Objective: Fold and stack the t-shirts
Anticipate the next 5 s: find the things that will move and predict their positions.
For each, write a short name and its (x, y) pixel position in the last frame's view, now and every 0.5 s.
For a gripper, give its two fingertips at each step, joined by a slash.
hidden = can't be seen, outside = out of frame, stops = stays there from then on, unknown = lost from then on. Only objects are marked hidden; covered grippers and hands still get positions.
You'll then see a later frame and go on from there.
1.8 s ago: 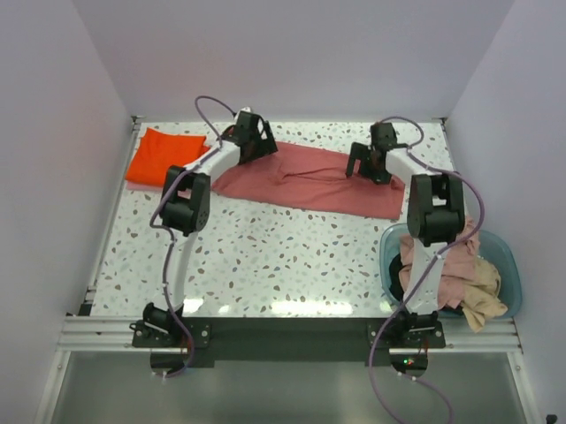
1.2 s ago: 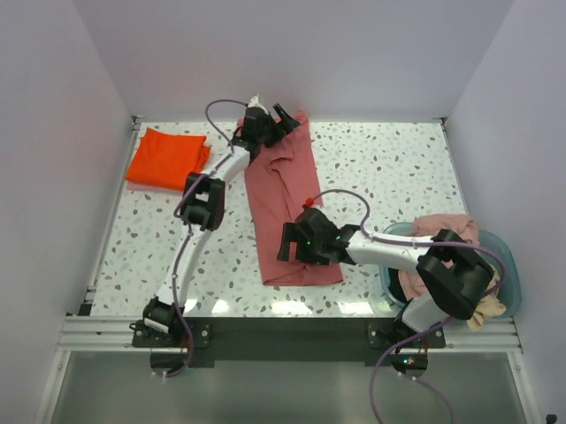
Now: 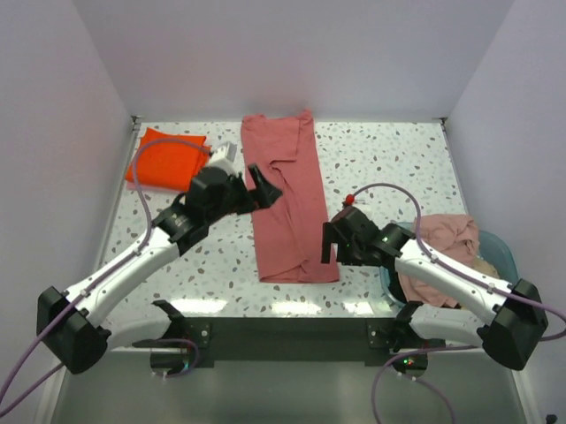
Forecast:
dusty red t-shirt: (287, 201) (287, 201) (287, 201) (286, 190) (284, 180) (283, 169) (282, 165) (282, 165) (282, 165) (282, 168) (292, 196)
robot's left gripper: (257, 197)/(283, 192) (248, 279)/(271, 273) (262, 275)/(265, 274) (261, 272)/(261, 272) (264, 239)/(264, 239) (258, 189)/(258, 189) (254, 178)/(254, 178) (234, 183)/(260, 174) (238, 219)/(263, 212) (258, 211)/(259, 211) (263, 254)/(263, 254)
robot's right gripper: (322, 257)/(354, 259) (317, 272)/(346, 271) (324, 279)/(344, 279) (326, 279)/(326, 279) (315, 235)/(315, 235) (305, 181)/(305, 181) (304, 165)/(305, 165) (295, 170)/(320, 172) (309, 204)/(332, 206) (315, 210)/(317, 210) (336, 246)/(337, 246)

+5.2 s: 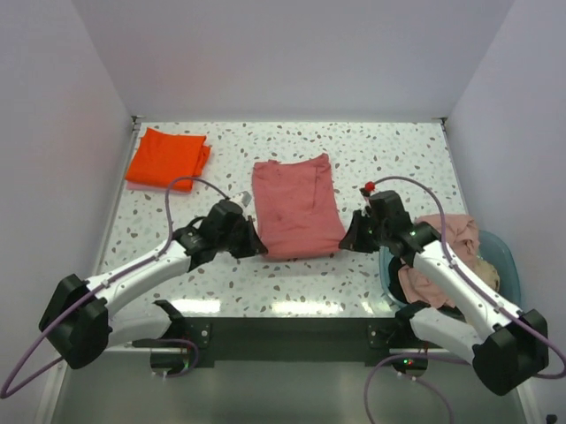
dusty red t-shirt: (297, 209) (298, 194) (296, 189) (294, 188) (294, 187) (292, 186) (287, 183) (243, 176) (205, 156) (191, 147) (184, 146)
robot's left gripper: (265, 250)/(265, 250) (266, 205)/(266, 205) (262, 174)/(262, 174) (244, 167)/(267, 157) (239, 182)/(264, 175) (251, 189)/(275, 186) (263, 180)/(264, 180) (217, 159)/(219, 160) (190, 130)/(191, 130) (179, 114)/(180, 115) (170, 115)/(171, 116)
robot's right gripper: (341, 245)/(342, 245) (335, 191)/(336, 191) (329, 163)/(330, 163) (310, 152)/(333, 156) (315, 176)/(342, 180) (325, 204)/(352, 208) (334, 212)/(362, 215) (340, 212)/(369, 213) (342, 213)/(372, 215) (343, 214)/(373, 216) (346, 216)/(376, 218)

